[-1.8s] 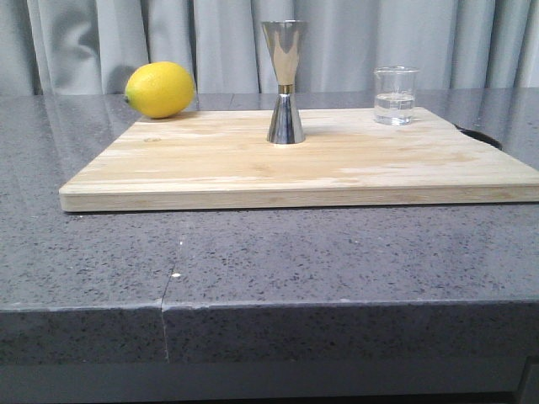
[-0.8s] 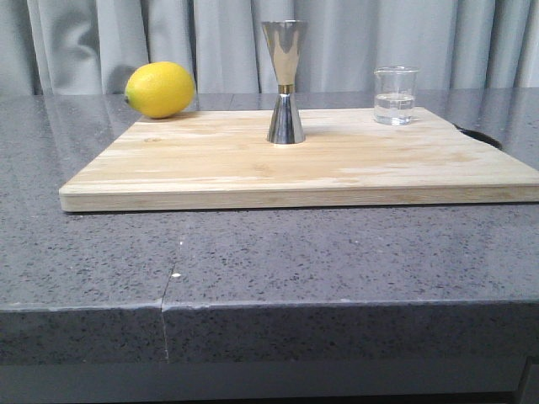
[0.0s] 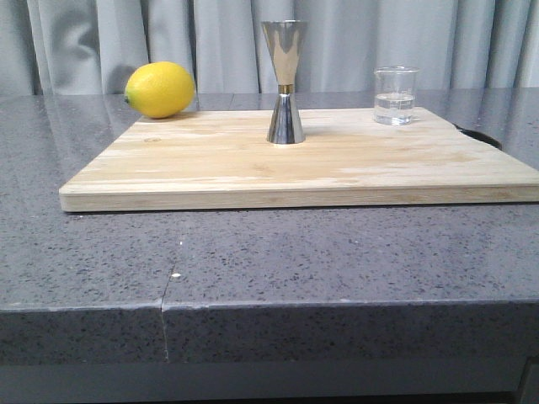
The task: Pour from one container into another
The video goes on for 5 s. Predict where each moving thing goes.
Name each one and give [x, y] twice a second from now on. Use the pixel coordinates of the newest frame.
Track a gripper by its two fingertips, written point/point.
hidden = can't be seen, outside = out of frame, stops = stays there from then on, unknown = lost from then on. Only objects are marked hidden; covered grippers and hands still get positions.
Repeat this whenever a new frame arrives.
robot's left gripper: outside outside outside outside outside [228, 46]/[281, 51] [251, 79]/[302, 79] [279, 68]/[330, 66] [288, 89]/[338, 88] [290, 93]/[337, 93] [305, 80]/[321, 80]

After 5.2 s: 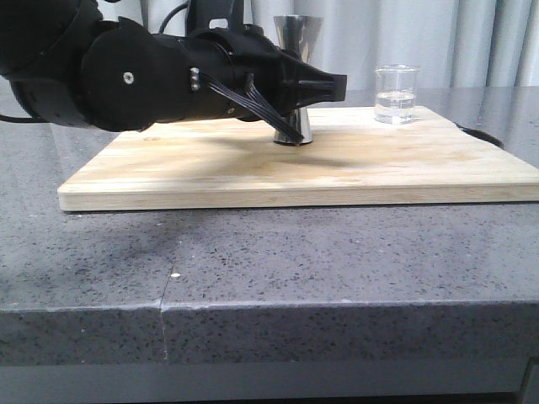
steel jigger: [296, 80] [301, 43] hidden hidden hidden hidden hidden hidden hidden hidden hidden
small glass beaker: [395, 95] [395, 95] [395, 95] [395, 95] [395, 95] [395, 95] [395, 95] [396, 95] [398, 95] [397, 96] [398, 36]
robot's left gripper: [306, 80]/[320, 80] [316, 44]/[330, 43] outside outside stops
robot's right gripper: outside outside [443, 19]/[497, 22] [406, 60]/[461, 60] [381, 74]/[430, 74] [381, 83]/[428, 82] [377, 84]/[423, 81] [372, 99]/[417, 96] [373, 100]/[404, 97] [372, 101]/[399, 97] [379, 41]/[407, 35]

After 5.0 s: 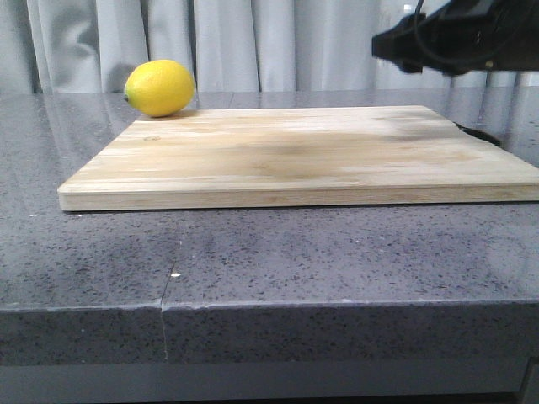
steel jigger: hidden [265, 10] [288, 17] [301, 21] stops
robot's right gripper: [379, 41]/[407, 35] outside outside outside outside outside outside outside outside outside outside

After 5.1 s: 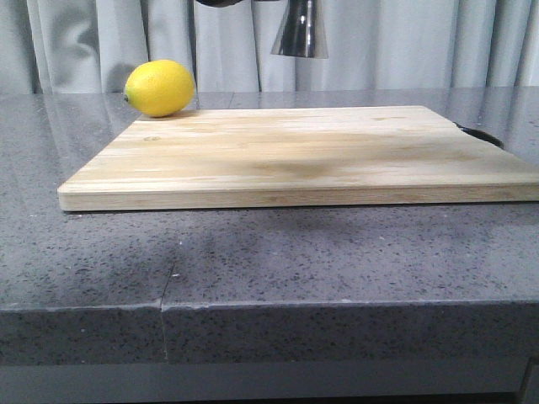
steel jigger: [301, 22] [301, 22] [301, 22] [301, 22] [301, 22] [301, 22] [300, 22] [300, 23] [287, 22] [281, 22] [281, 25]
small glass beaker: hidden hidden hidden hidden hidden hidden hidden [380, 45] [385, 86] [385, 103] [385, 104]
robot's right gripper: outside outside outside outside outside outside outside [357, 36]/[386, 27] [361, 95]/[390, 88] [358, 109]/[386, 103] [355, 111]/[389, 104]

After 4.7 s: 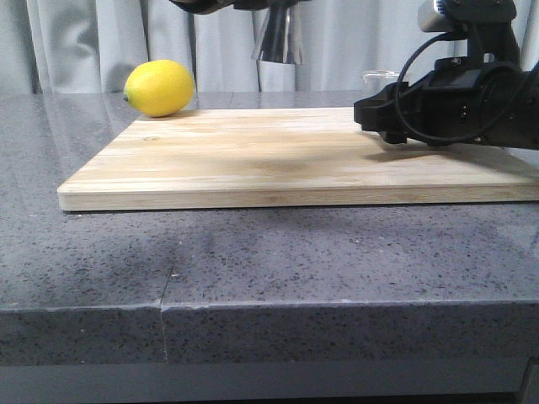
steel jigger: [280, 25] [281, 25] [269, 34] [244, 53] [221, 71] [211, 80] [205, 87] stops
robot's left gripper: outside outside outside [280, 47]/[293, 47] [224, 80]/[237, 80] [211, 93]/[224, 93] [219, 89]/[231, 90] [215, 89]/[242, 90] [200, 84]/[243, 86] [165, 89]/[210, 91] outside
robot's right gripper: [358, 110]/[386, 104] [349, 95]/[396, 87] [355, 32]/[406, 26] outside outside outside outside outside outside outside outside

